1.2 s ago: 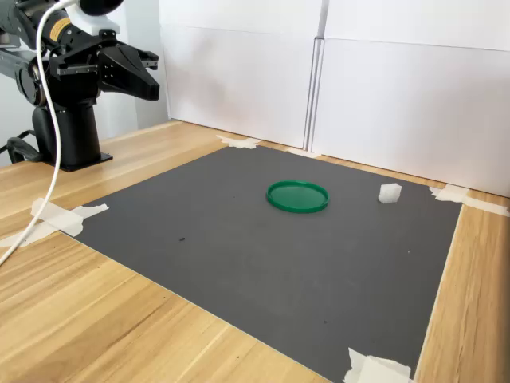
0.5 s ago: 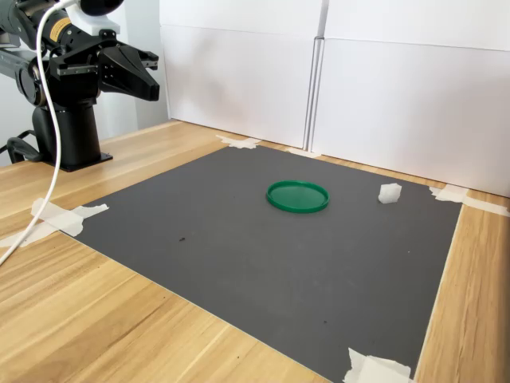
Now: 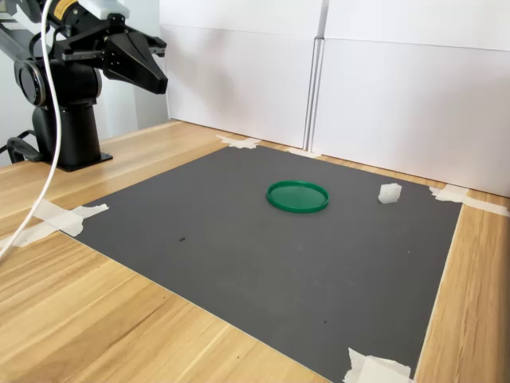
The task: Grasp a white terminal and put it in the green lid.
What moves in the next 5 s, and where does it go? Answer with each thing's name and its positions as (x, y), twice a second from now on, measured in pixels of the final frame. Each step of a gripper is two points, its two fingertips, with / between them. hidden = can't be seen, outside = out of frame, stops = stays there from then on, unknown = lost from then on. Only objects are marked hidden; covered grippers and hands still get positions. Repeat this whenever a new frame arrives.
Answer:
black gripper: (162, 87)/(166, 86) (214, 83)/(218, 82) (267, 79)/(270, 77) (322, 77)/(321, 75) (373, 79)/(363, 78) (397, 97)/(367, 91) (411, 129)/(380, 116) (410, 168)/(382, 150) (403, 191)/(379, 174) (394, 201)/(378, 188) (384, 187)/(377, 182)

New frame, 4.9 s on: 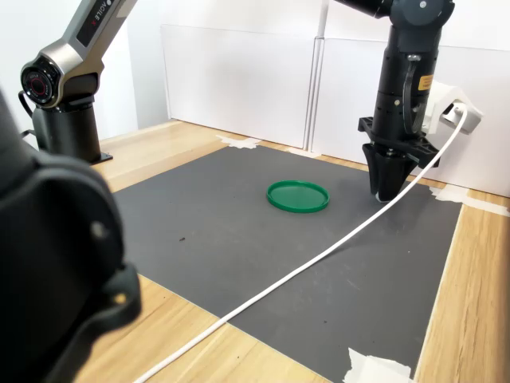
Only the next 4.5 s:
white terminal: (386, 192) hidden hidden (309, 129) (298, 165) (296, 179) (295, 183) stops
black gripper: (387, 199)/(380, 193) (371, 141)/(364, 138) (350, 101)/(342, 99) (310, 134)/(305, 131) (296, 170)/(297, 165) (298, 184)/(295, 177) (308, 178)/(293, 169) (345, 80)/(335, 82) outside outside

